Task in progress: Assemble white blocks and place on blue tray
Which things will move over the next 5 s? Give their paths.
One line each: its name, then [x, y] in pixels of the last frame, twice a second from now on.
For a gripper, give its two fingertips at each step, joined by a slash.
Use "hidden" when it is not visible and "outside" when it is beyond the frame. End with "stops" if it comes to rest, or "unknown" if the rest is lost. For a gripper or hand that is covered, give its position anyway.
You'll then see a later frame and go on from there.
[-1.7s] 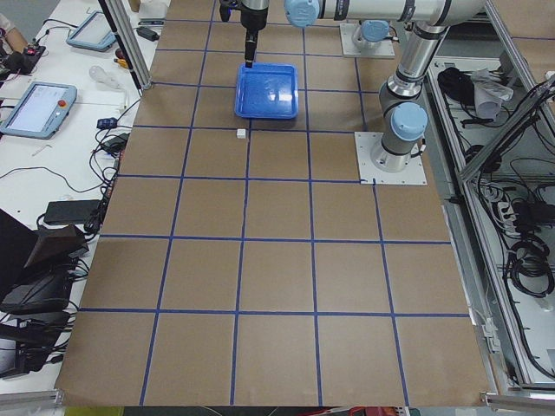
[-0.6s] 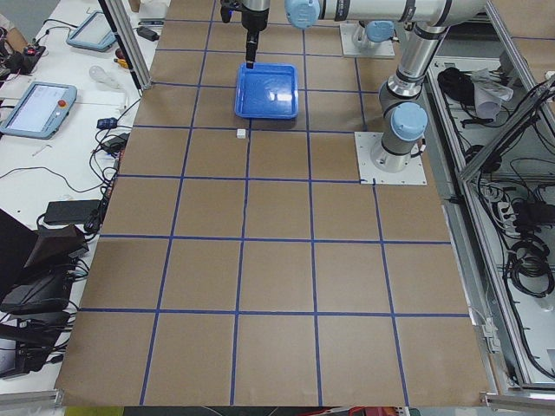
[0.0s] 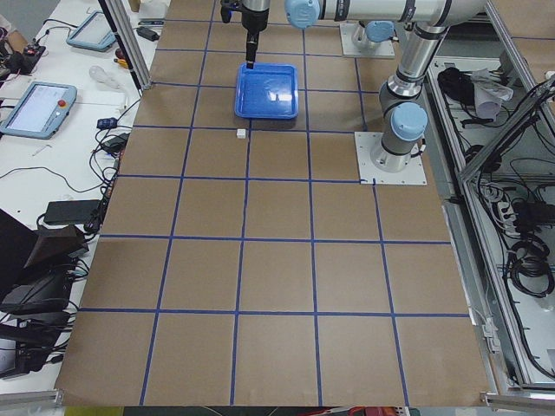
robot's left gripper: [250, 70]/[252, 52] [250, 70]/[252, 52] [250, 70]/[252, 53] [250, 70]/[252, 53] [250, 70]/[252, 53] [250, 70]/[252, 53] [250, 70]/[252, 53] [246, 76]/[248, 58] [229, 104]/[232, 87] [230, 121]/[233, 105] [235, 132]/[240, 116]
robot's right gripper: outside outside outside outside outside outside outside [270, 1]/[256, 2] [267, 8]/[252, 9] [261, 13]/[245, 15] [257, 17]/[241, 19]

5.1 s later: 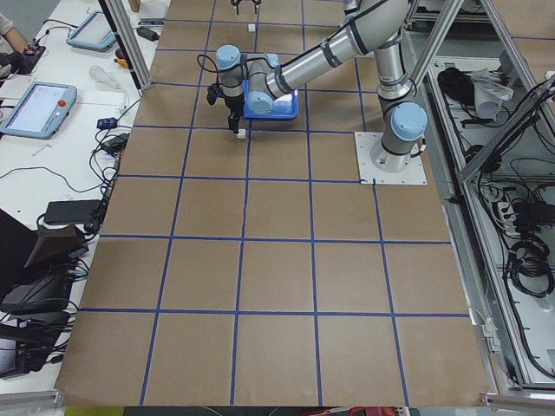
small white block: [241, 133] [241, 133] [241, 133] [241, 125] [242, 114] [244, 105] [253, 99] [261, 93] [268, 89] [268, 93] [263, 98]
robot's left gripper: [237, 133]/[241, 117] [239, 137]/[243, 122] [239, 140]/[242, 128] [241, 139]/[242, 131] [238, 130]/[239, 124] [248, 103]/[248, 97] [266, 95]/[266, 90] [269, 93]/[269, 88] [268, 94]/[267, 89] [268, 97]/[267, 89] [261, 101]/[260, 88]
robot's right gripper: [256, 18]/[240, 20] [260, 24]/[244, 26] [262, 29]/[247, 31] [260, 31]/[250, 32] [260, 31]/[251, 32] [258, 32]/[252, 33] [256, 28]/[249, 29] [252, 28]/[245, 29] [252, 38]/[245, 39] [255, 52]/[247, 54] [260, 65]/[252, 66]

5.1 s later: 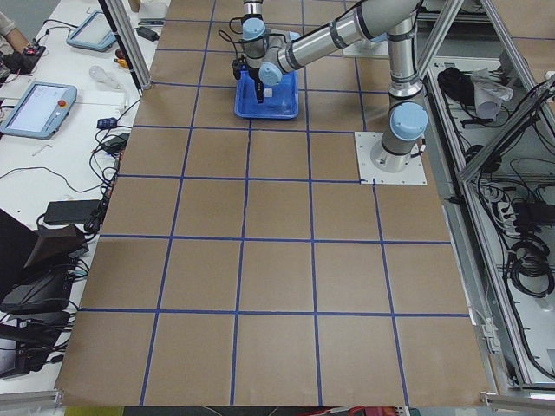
robot's left gripper: [261, 104]/[260, 91] [266, 105]/[266, 102] [267, 102]/[267, 102] [267, 101]/[267, 101] [266, 100]/[266, 100] [266, 100]/[266, 100] [266, 99]/[266, 99] stops
robot's right gripper: [262, 66]/[254, 67] [270, 76]/[262, 76] [277, 83]/[269, 83] [278, 86]/[271, 86] [278, 87]/[271, 87] stops

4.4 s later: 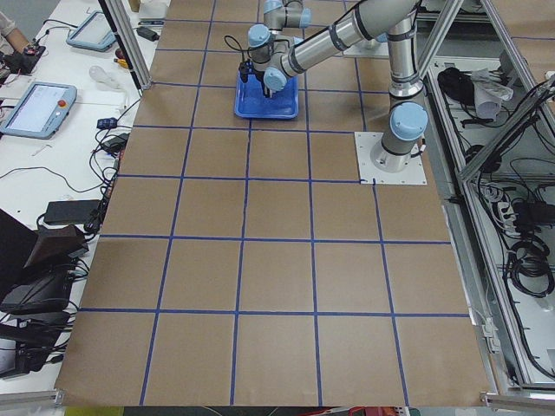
robot's right gripper: [278, 90]/[271, 90] [278, 90]/[270, 90] [279, 89]/[266, 88] [279, 81]/[261, 79] [278, 68]/[263, 63] [270, 50]/[266, 42] [265, 17]/[267, 8] [270, 3]/outside outside stops

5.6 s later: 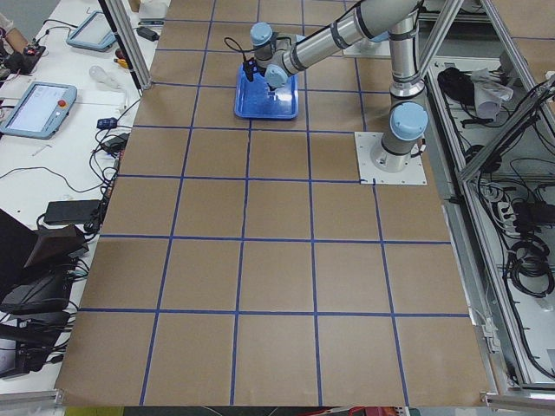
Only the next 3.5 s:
robot's left gripper: [272, 91]/[272, 91] [273, 91]/[273, 91] [268, 87]/[268, 87] [256, 79]/[256, 79] [246, 69]/[246, 69] [253, 59]/[254, 58] [254, 60]/[258, 48] [253, 62]/[258, 46]

